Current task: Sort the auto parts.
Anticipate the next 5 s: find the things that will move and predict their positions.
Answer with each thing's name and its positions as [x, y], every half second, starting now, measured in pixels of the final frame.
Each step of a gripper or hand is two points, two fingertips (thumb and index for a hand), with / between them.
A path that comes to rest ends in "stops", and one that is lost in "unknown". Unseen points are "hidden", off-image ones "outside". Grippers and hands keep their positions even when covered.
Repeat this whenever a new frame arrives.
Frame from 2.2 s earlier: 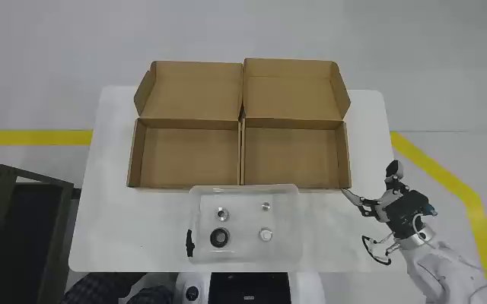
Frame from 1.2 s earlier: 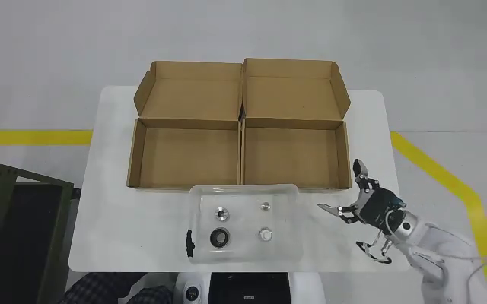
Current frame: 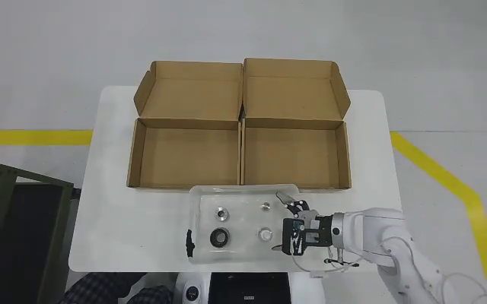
white plastic bottle: [266, 234] [266, 234] [266, 234] [266, 234] [261, 226] [256, 219] [267, 187] [284, 156] [278, 151] [271, 146] [262, 144]
robot's right gripper: [273, 251]/[276, 195] [267, 254]/[268, 200] [264, 249]/[263, 211] [260, 244]/[259, 221] [258, 241]/[257, 224] [252, 228]/[253, 209] [259, 195]/[262, 177] [280, 160]/[285, 144] [277, 155]/[283, 139] [264, 150]/[272, 136] [253, 150]/[260, 136]

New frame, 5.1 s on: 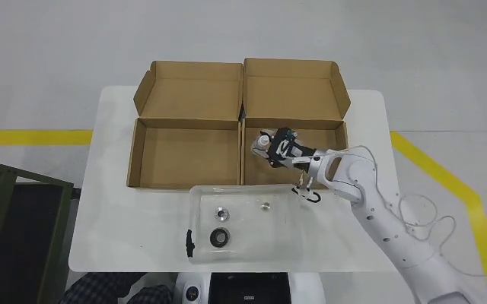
small metal part with yellowish end: [266, 207] [266, 207] [266, 207] [266, 207] hidden [266, 207] [266, 207] [266, 207] [266, 207] [265, 207] [248, 218]
robot's right gripper: [253, 149]/[260, 135] [252, 145]/[259, 133] [249, 152]/[270, 114] [247, 182]/[263, 129] [250, 228]/[257, 171] [259, 247]/[261, 193] [262, 241]/[265, 191] [261, 233]/[263, 195] [262, 220]/[263, 199] [259, 210]/[259, 205] [246, 221]/[246, 215]

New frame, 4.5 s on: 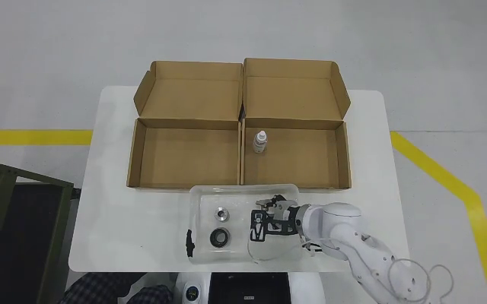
small metal part with yellowish end: [265, 207] [248, 218] [240, 209] [250, 186] [257, 177] [262, 174] [274, 162] [282, 153] [281, 149] [279, 144] [279, 144]
robot's right gripper: [259, 210]/[259, 205] [246, 221]/[246, 215] [236, 213]/[237, 206] [247, 189]/[249, 182] [256, 178]/[258, 171] [255, 178]/[257, 172] [271, 165]/[273, 159] [279, 150]/[282, 145] [277, 146]/[279, 142] [270, 155]/[281, 132] [268, 154]/[284, 122]

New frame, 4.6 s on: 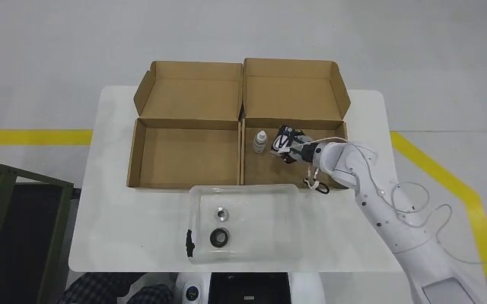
silver metal cylinder: [221, 214] [221, 214] [221, 214] [221, 214] [221, 214] [221, 214] [221, 214] [220, 213] [219, 212] [219, 208] [232, 197]
robot's right gripper: [270, 154]/[282, 130] [267, 158]/[282, 125] [247, 193]/[257, 155] [229, 221]/[233, 181] [221, 228]/[222, 196] [221, 229]/[221, 200] [221, 225]/[221, 198] [219, 226]/[218, 201] [215, 220]/[215, 207] [213, 217]/[213, 203] [225, 204]/[226, 188]

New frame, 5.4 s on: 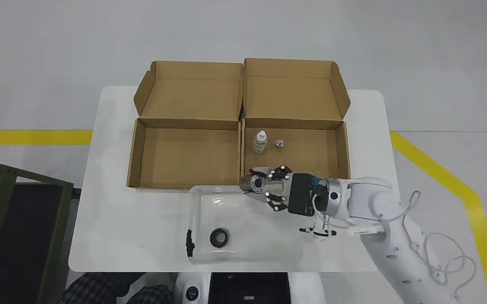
silver metal cylinder: [252, 183] [266, 177] [259, 177] [245, 172] [231, 162] [222, 153] hidden hidden [219, 144] stops
human hand: outside outside outside outside outside [30, 302]/[62, 293] [32, 297]/[66, 285] [37, 292]/[71, 281] [36, 291]/[69, 280] outside outside
robot's right gripper: [245, 191]/[248, 174] [261, 183]/[265, 166] [254, 183]/[257, 166] [237, 181]/[240, 165] [224, 167]/[228, 153] [215, 159]/[217, 146] [212, 150]/[214, 138] [215, 148]/[217, 136] [215, 150]/[218, 135] [209, 150]/[212, 131] [198, 163]/[201, 141]

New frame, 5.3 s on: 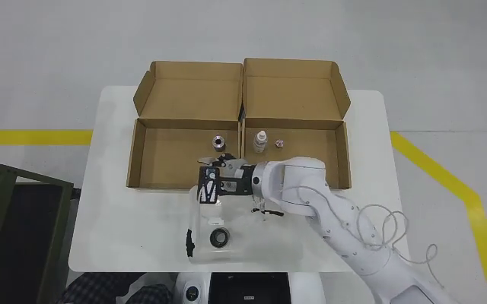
black ring bushing: [220, 237] [220, 237] [220, 237] [220, 237] [220, 237] [220, 237] [219, 237] [214, 236] [217, 224] [222, 211] [228, 201]
robot's right gripper: [200, 183]/[203, 160] [210, 223]/[210, 197] [214, 247]/[213, 220] [218, 250]/[216, 223] [217, 254]/[215, 226] [217, 251]/[215, 224] [217, 257]/[213, 219] [211, 247]/[209, 226] [211, 238]/[210, 215] [218, 225]/[218, 199] [227, 211]/[229, 184]

